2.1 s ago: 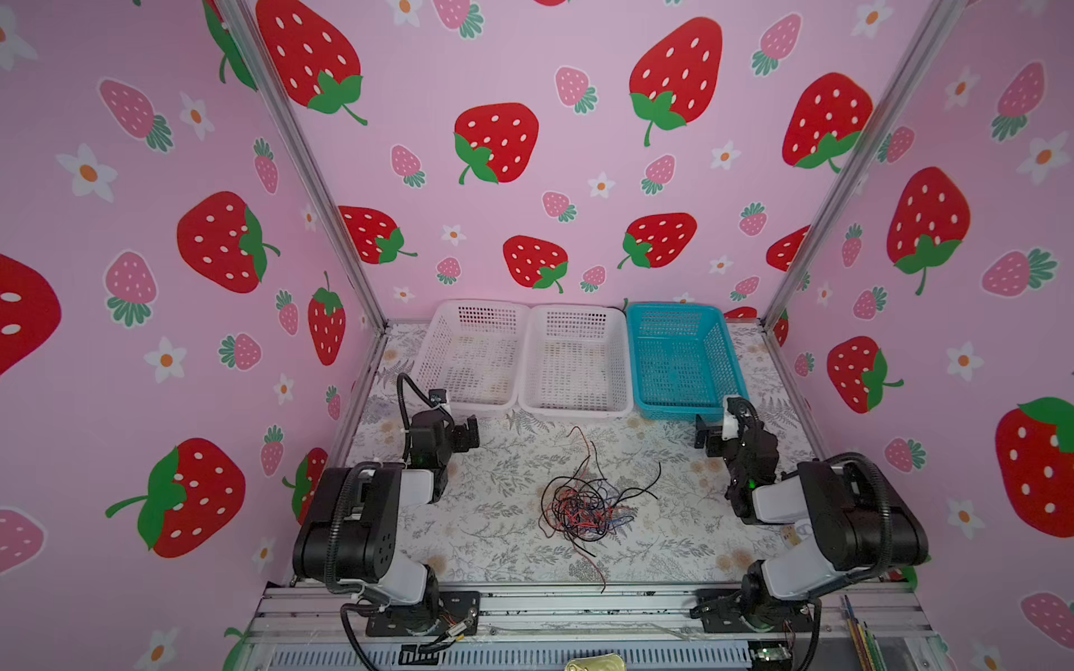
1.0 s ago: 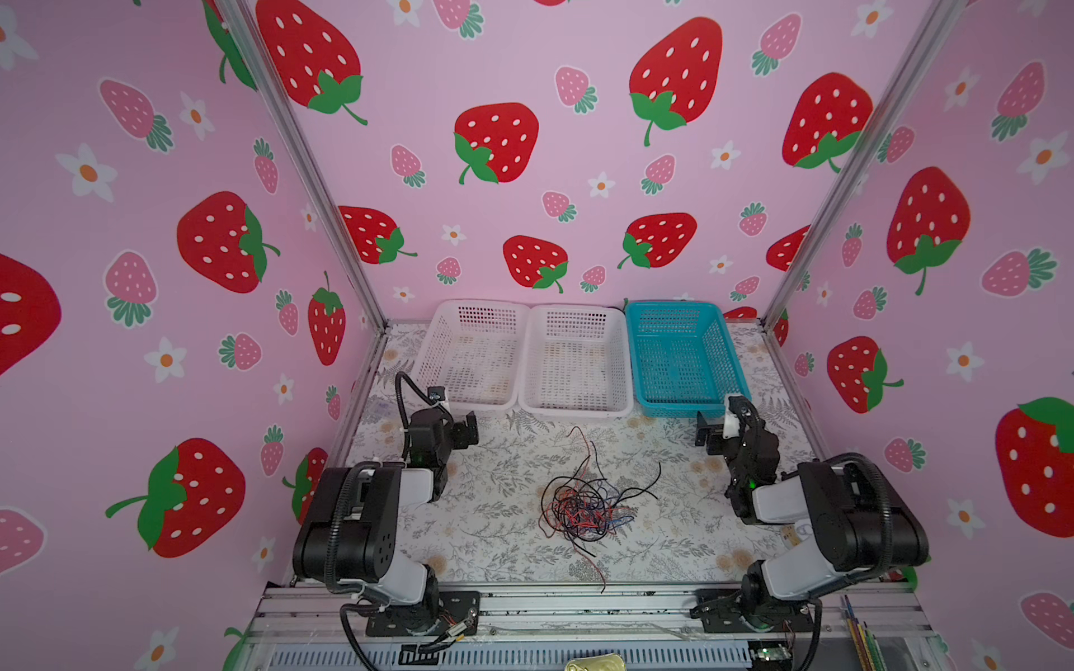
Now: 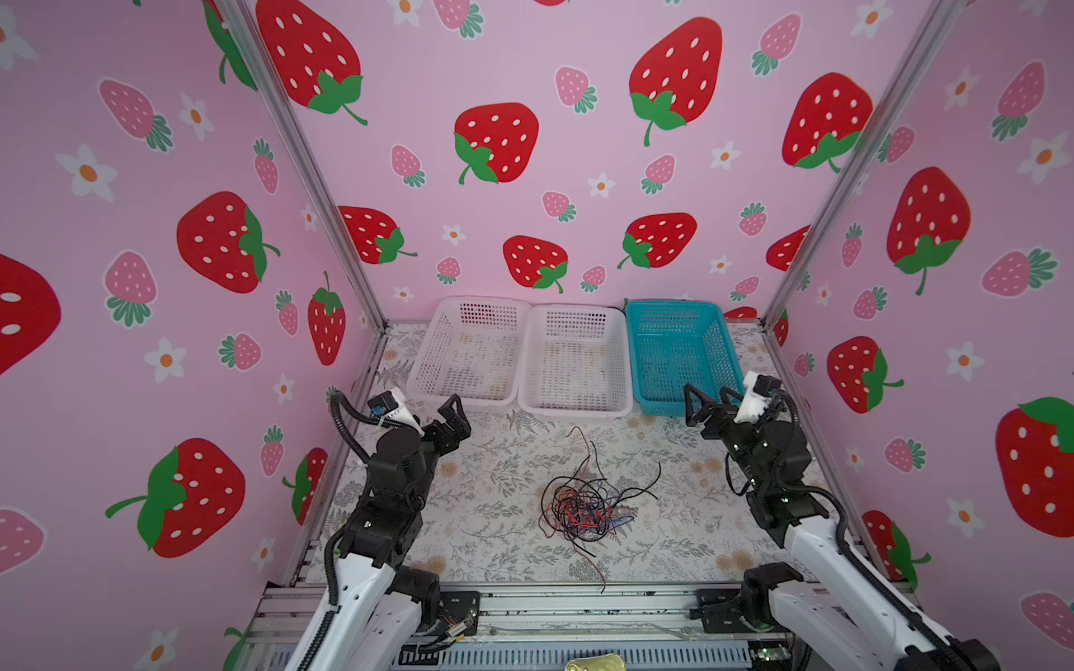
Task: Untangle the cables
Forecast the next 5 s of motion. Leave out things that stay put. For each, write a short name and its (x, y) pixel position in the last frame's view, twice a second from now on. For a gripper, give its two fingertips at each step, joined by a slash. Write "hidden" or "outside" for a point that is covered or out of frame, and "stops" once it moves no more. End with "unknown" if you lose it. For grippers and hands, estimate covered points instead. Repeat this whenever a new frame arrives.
black cable: (596, 503) (595, 504) (595, 504) (592, 504) (585, 498) stops
red cables: (581, 510) (579, 509) (578, 509) (576, 507) (573, 501) (571, 493) stops
blue cables: (596, 515) (595, 515) (593, 515) (591, 514) (585, 507) (582, 498) stops
robot's left gripper: (420, 417)/(458, 398) (451, 451)/(487, 431) (472, 481)/(510, 465) (502, 506)/(538, 496) (531, 509)/(559, 501) (545, 507)/(562, 504) (553, 504)/(555, 503) stops
robot's right gripper: (687, 387)/(721, 390) (598, 451)/(626, 438) (587, 506)/(607, 491) (588, 501)/(593, 498) (583, 490)/(584, 489) (577, 476)/(578, 474) (584, 471)/(586, 469) (589, 471)/(600, 459) (584, 474)/(585, 473) (592, 461)/(597, 456) (587, 481)/(590, 478)

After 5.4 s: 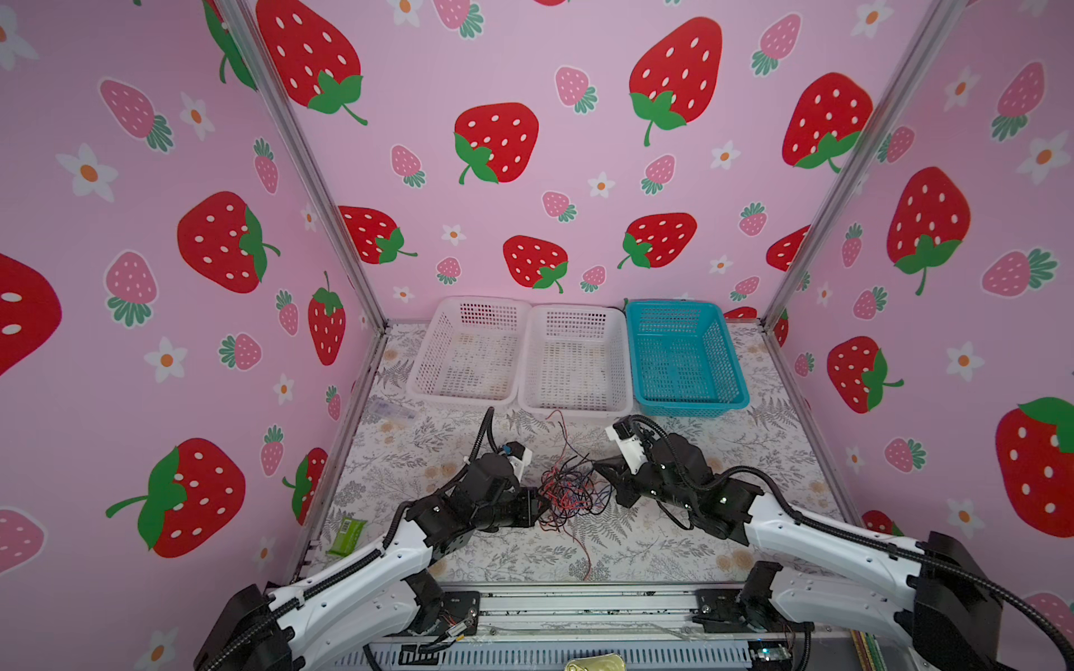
black cable: (579, 483) (596, 456) (601, 414) (618, 367) (636, 344) (624, 339) (613, 340) (598, 351) (587, 374) stops
robot's left gripper: (547, 504)/(548, 504) (544, 502)/(556, 502) (538, 509)/(554, 510) (531, 482)/(559, 483) (486, 431)/(531, 440) (467, 427)/(514, 439) (467, 426)/(514, 437) (468, 425)/(515, 436) (469, 424)/(516, 436) (476, 427)/(522, 440) (496, 436)/(539, 450)
robot's right gripper: (596, 465)/(597, 464) (614, 410)/(615, 409) (634, 366)/(635, 365) (661, 324)/(663, 324) (672, 304)/(673, 304) (657, 299)/(659, 299) (643, 297)/(644, 297) (617, 308)/(618, 308) (600, 327)/(610, 325) (598, 362)/(614, 355) (604, 467)/(617, 458)

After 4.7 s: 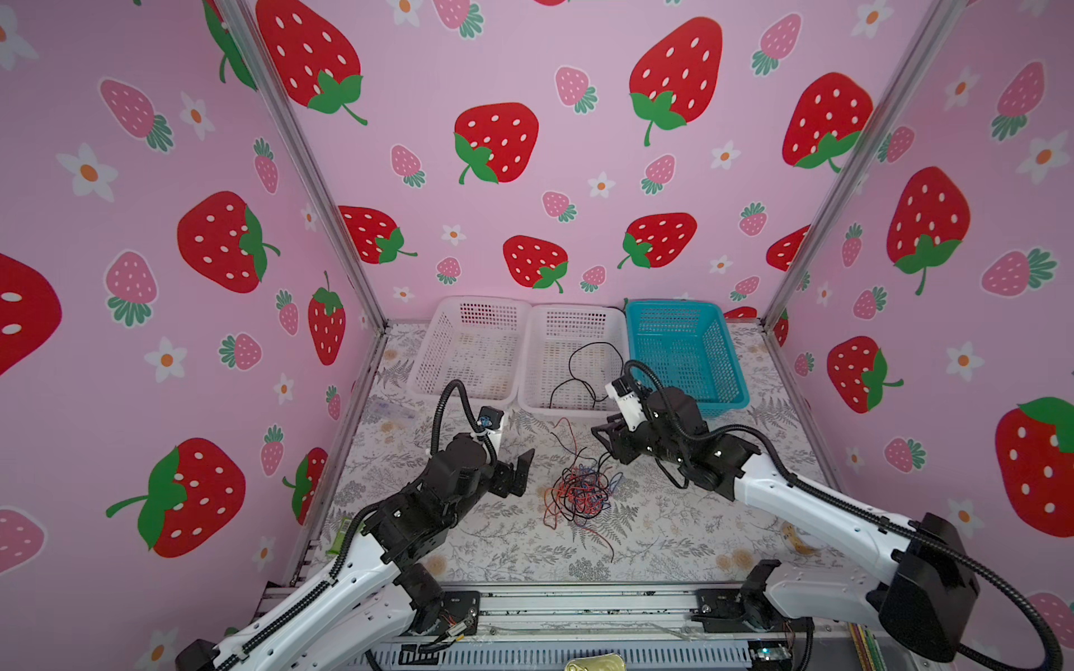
black cable: (589, 478) (589, 478) (589, 478) (589, 478) (587, 475) (590, 464) (601, 440) (608, 423) (603, 436) (589, 470) (583, 482)
red cables: (579, 493) (579, 493) (579, 493) (579, 492) (577, 489) (574, 487) (571, 483) (575, 472) (571, 475) (561, 487) (557, 487)
robot's left gripper: (489, 435)/(532, 451) (505, 460)/(545, 469) (523, 501)/(554, 502) (536, 506)/(558, 505) (550, 503)/(558, 503) (548, 498)/(550, 498) (535, 500)/(537, 500) (538, 491)/(540, 491) (541, 490)/(542, 490) (535, 497)/(536, 497) (535, 498)/(536, 498)
robot's right gripper: (593, 427)/(608, 418) (606, 477)/(617, 470) (599, 480)/(608, 474) (600, 478)/(601, 477) (599, 467)/(599, 466) (615, 431)/(616, 431) (652, 382)/(653, 381) (672, 357)/(673, 356) (666, 357)/(667, 356) (624, 416)/(637, 407) (589, 458)/(599, 450)

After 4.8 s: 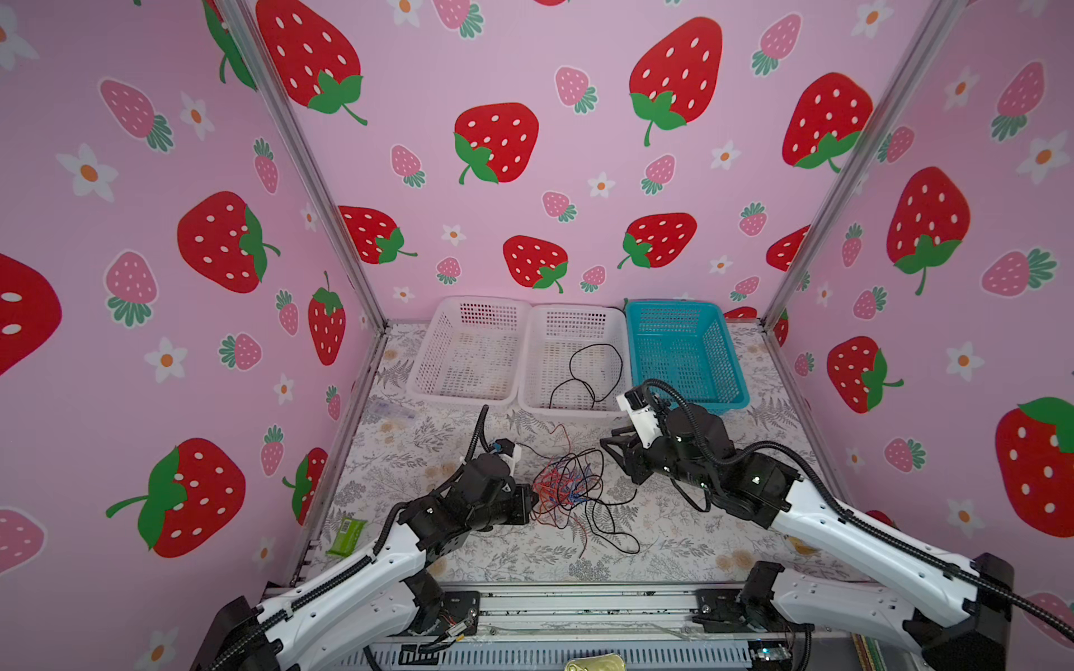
black cable: (584, 481) (582, 483) (582, 483) (581, 480) (596, 445) (670, 332) (628, 313) (590, 338) (570, 367) (562, 383) (561, 386)
black cable: (594, 508) (586, 512) (584, 512) (586, 508) (594, 492) (562, 513) (563, 510) (564, 503) stops
robot's right gripper: (602, 441)/(613, 433) (590, 466)/(600, 460) (595, 465)/(611, 457) (596, 470)/(597, 470) (630, 397)/(631, 396) (687, 313)/(689, 313) (650, 278)/(652, 278) (602, 298)/(603, 297) (590, 334)/(604, 329) (585, 374)/(602, 366) (573, 479)/(586, 465)

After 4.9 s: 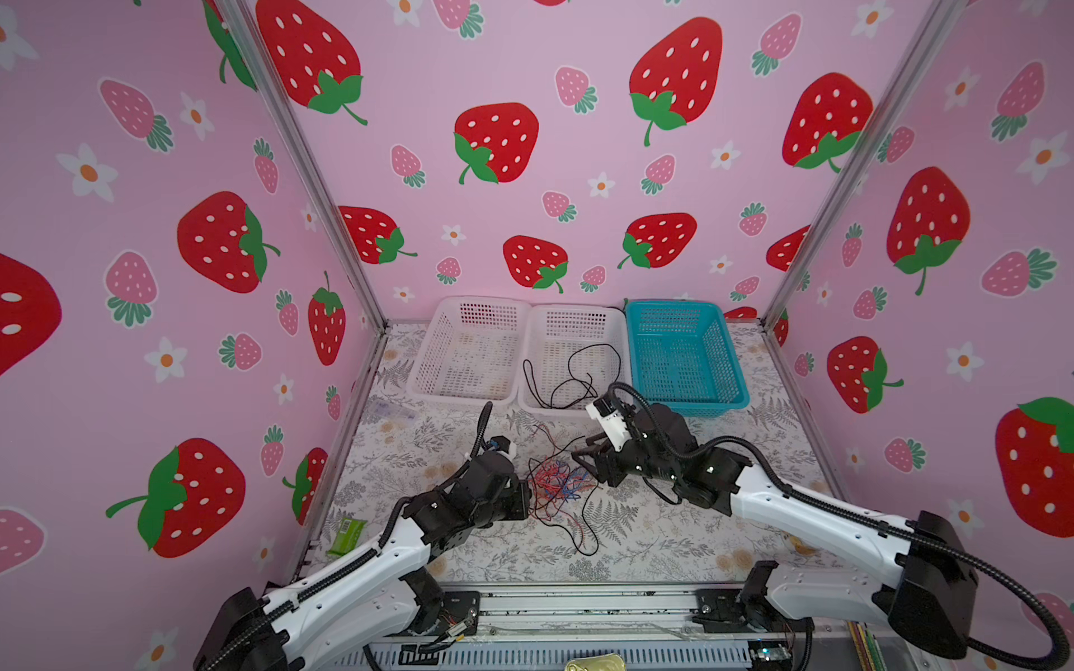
black cable: (566, 497) (567, 497) (570, 499) (576, 501) (578, 494) (584, 451) (590, 408) (601, 356) (607, 377) (601, 441) (591, 477)
robot's right gripper: (572, 455)/(586, 443) (570, 488)/(582, 477) (548, 504)/(557, 493) (541, 492)/(547, 488) (553, 479)/(554, 478) (592, 397)/(593, 396) (623, 321)/(624, 320) (665, 202)/(666, 201) (645, 264)/(646, 264) (607, 374)/(608, 374) (575, 480)/(575, 479)

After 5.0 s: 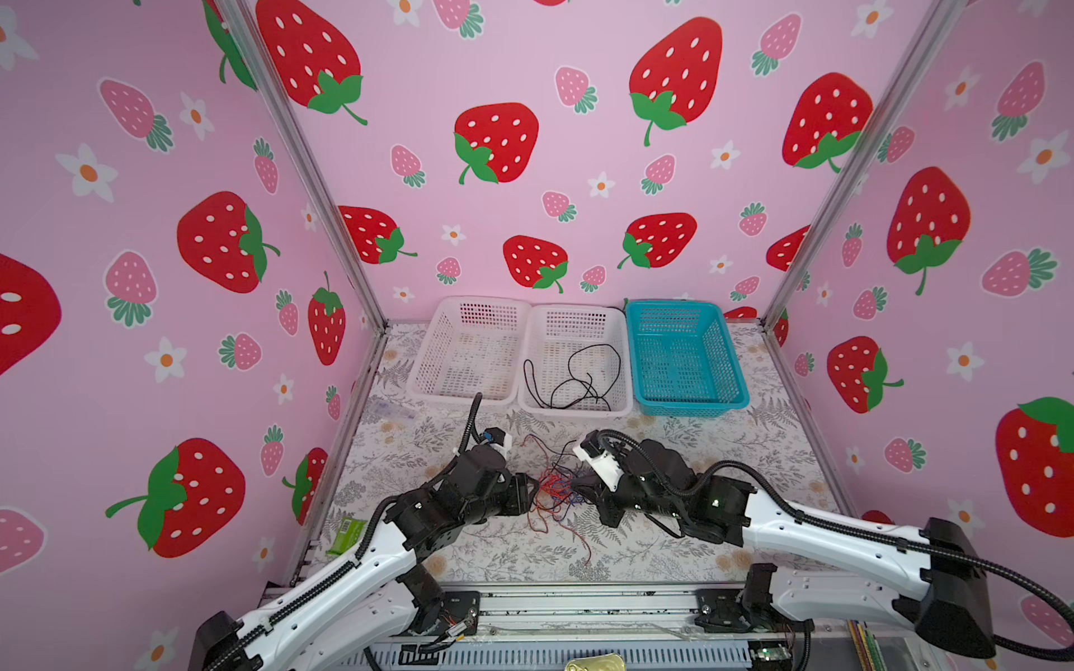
black cable: (591, 478) (591, 483) (591, 483) (592, 483) (591, 483) (589, 483) (585, 484) (581, 485) (574, 477) stops
robot's left gripper: (517, 485)/(538, 485) (515, 486)/(536, 485) (514, 487)/(535, 486) (512, 488)/(533, 487) (511, 490)/(532, 489) (511, 491)/(532, 489) (511, 491)/(532, 490) (513, 491)/(534, 489) (530, 497)/(547, 496) (542, 491)/(558, 493) (546, 488)/(550, 488)
robot's right gripper: (573, 484)/(574, 483) (557, 504)/(559, 501) (551, 507)/(554, 501) (548, 518)/(556, 504) (555, 505)/(562, 495) (547, 511)/(555, 498) (553, 504)/(557, 499) (552, 495)/(552, 494) (568, 467)/(568, 466) (566, 475)/(567, 474) (565, 482)/(565, 481)

